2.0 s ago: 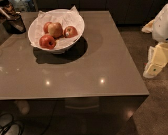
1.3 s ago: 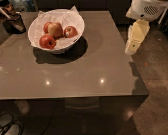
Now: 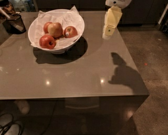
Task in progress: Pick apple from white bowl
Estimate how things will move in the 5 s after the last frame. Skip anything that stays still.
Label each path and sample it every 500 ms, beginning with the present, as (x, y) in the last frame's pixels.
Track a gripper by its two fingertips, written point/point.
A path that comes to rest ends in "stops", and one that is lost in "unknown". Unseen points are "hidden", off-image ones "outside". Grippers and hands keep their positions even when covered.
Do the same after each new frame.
robot gripper with yellow fingers: (106, 38)/(107, 23) (103, 37)/(104, 23) (93, 34)/(94, 20) (85, 31)/(85, 17) (81, 30)/(81, 17) (77, 29)/(77, 16) (71, 28)/(73, 16) (70, 28)/(71, 17) (69, 31)/(70, 19) (69, 32)/(70, 20) (69, 34)/(70, 22)

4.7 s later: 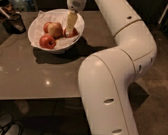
red apple with sticker: (71, 32) (71, 32) (71, 32) (71, 32) (71, 32) (71, 32) (71, 32) (71, 32) (71, 30) (72, 28) (73, 25)
robot gripper with yellow fingers: (69, 33)/(70, 21) (69, 35)/(70, 22) (68, 36)/(70, 23) (69, 38)/(70, 25) (70, 39)/(71, 27) (70, 40)/(71, 28) (70, 40)/(71, 30) (70, 39)/(71, 30) (70, 37)/(71, 28) (71, 35)/(72, 26) (72, 33)/(73, 23)

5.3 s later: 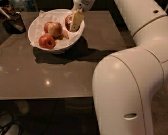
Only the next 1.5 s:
red apple with sticker: (73, 23) (70, 20) (68, 16) (66, 14)
robot gripper with yellow fingers: (72, 31)/(73, 22) (70, 29)/(71, 19) (67, 26)/(69, 15) (66, 24)/(67, 13)

